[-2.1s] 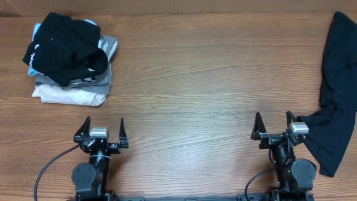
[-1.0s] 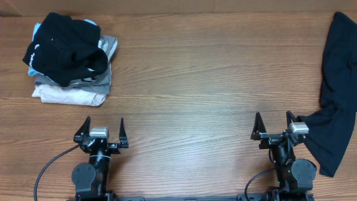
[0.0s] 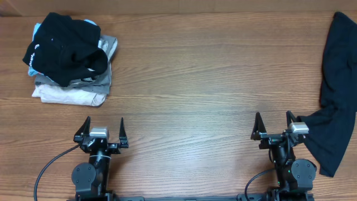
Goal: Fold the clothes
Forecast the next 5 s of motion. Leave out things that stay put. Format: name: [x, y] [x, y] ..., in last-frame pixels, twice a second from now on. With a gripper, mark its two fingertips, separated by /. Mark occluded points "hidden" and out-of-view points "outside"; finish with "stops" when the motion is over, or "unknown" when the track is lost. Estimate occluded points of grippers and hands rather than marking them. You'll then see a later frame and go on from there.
robot's left gripper: [90, 118]/[121, 118] [90, 118]/[121, 118] [88, 119]/[119, 118] [86, 120]/[117, 118] [87, 119]/[118, 118] [83, 113]/[116, 113] [96, 78]/[126, 82] [120, 72]/[146, 76] [131, 77]/[151, 78] [138, 74]/[158, 78] [137, 73]/[158, 77]
robot's right gripper: [258, 113]/[287, 112] [258, 113]/[287, 112] [258, 113]/[287, 112] [258, 113]/[288, 112] [258, 113]/[288, 112] [260, 106]/[291, 102] [260, 74]/[289, 76] [283, 71]/[305, 87] [353, 106]/outside [331, 132]/[340, 148] [330, 140]/[334, 147]

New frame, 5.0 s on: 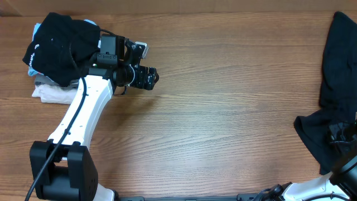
black t-shirt: [340, 95] [339, 93] [336, 84] [334, 89] [333, 90] [333, 90] [333, 92] [332, 88] [322, 77] [292, 82] [263, 87]
robot's left gripper: [137, 73]/[158, 77] [138, 72]/[158, 76] [137, 73]/[158, 78] [137, 74]/[158, 78] [139, 74]/[161, 79] [139, 72]/[161, 77] [139, 72]/[161, 77] [139, 71]/[161, 76] [138, 64]/[160, 69] [118, 51]/[142, 53] [123, 56]/[147, 60]
robot's right gripper: [330, 140]/[334, 147] [339, 132]/[339, 132] [321, 105]/[321, 106] [322, 105]/[323, 106] [323, 133]/[333, 152] [321, 136]/[327, 148] [319, 140]/[322, 145] [329, 129]/[329, 129] [284, 96]/[284, 96] [207, 88]/[207, 88] [207, 81]/[229, 89]

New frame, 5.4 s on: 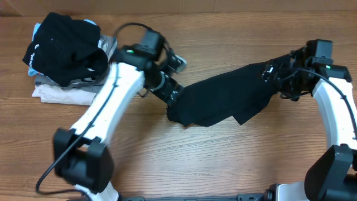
robot's left gripper: [162, 87]/[180, 99] [188, 110]/[196, 128] [178, 112]/[184, 126] [182, 114]/[186, 123] [180, 111]/[182, 116] [182, 102]/[188, 114] [180, 78]/[194, 94] [186, 109]/[195, 124] [185, 116]/[190, 128] [188, 113]/[192, 122] [187, 113]/[190, 119]

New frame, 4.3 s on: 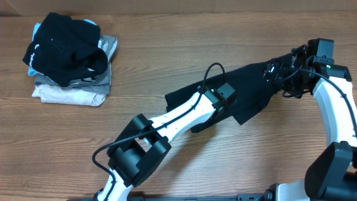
black t-shirt: [239, 91] [239, 91] [239, 91] [242, 88] [246, 84] [247, 84] [247, 83] [247, 83] [244, 86] [242, 88] [242, 89]
robot's left gripper: [187, 112]/[192, 124] [188, 114]/[191, 120] [188, 114]/[188, 114] [193, 101]/[193, 101] [189, 82]/[189, 82] [192, 79]/[192, 79] [192, 77]/[192, 77] [194, 77]/[194, 78] [183, 70]/[186, 71] [180, 83]/[184, 85] [192, 108]/[201, 116]
robot's right gripper: [261, 73]/[282, 85] [261, 73]/[282, 85] [261, 73]/[282, 85] [260, 73]/[282, 85] [233, 78]/[247, 84] [207, 86]/[221, 90] [204, 85]/[218, 88] [204, 89]/[205, 89] [204, 100]/[205, 100] [210, 111]/[210, 111] [214, 108]/[214, 108]

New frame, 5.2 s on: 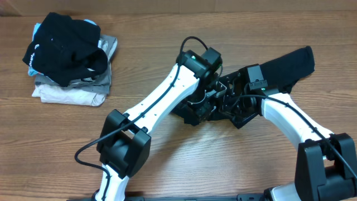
black t-shirt: [242, 89] [242, 89] [242, 89] [242, 89] [242, 89] [238, 88] [230, 85] [222, 83] [220, 82] stops
robot's left gripper: [194, 109]/[205, 118] [188, 101]/[201, 109] [191, 103]/[202, 109] [198, 103]/[207, 106] [202, 104]/[211, 107] [203, 103]/[203, 103] [175, 72]/[176, 72] [166, 42]/[166, 42] stops
robot's right gripper: [215, 109]/[216, 109] [215, 107]/[215, 107] [218, 102]/[219, 102] [218, 100]/[218, 100] [218, 100]/[218, 100] [218, 100]/[218, 100] [218, 103]/[218, 103] [220, 117]/[224, 119] [246, 70]/[263, 77] [247, 70]/[266, 73] [281, 70]/[282, 70]

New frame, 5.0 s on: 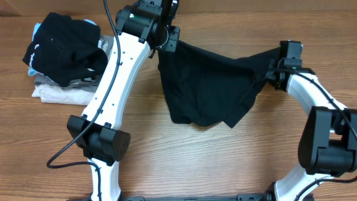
black t-shirt: [219, 82] [210, 78] [209, 77] [210, 71] [214, 59] [211, 56] [213, 57] [218, 70] [220, 93] [226, 76] [235, 34]
robot's left gripper: [165, 41]/[165, 41] [161, 34]/[161, 34] [162, 34]/[162, 34] [161, 34]/[161, 34] [135, 15]/[136, 15] [115, 5]/[116, 5] [113, 4]/[113, 4] [63, 25]/[63, 25] [81, 15]/[82, 15] outside outside
robot's right gripper: [281, 70]/[282, 70] [257, 71]/[273, 73] [241, 73]/[258, 73] [274, 69]/[276, 69] [301, 42]/[304, 43] [332, 40]/[332, 40] [337, 39]/[337, 39] outside outside outside outside

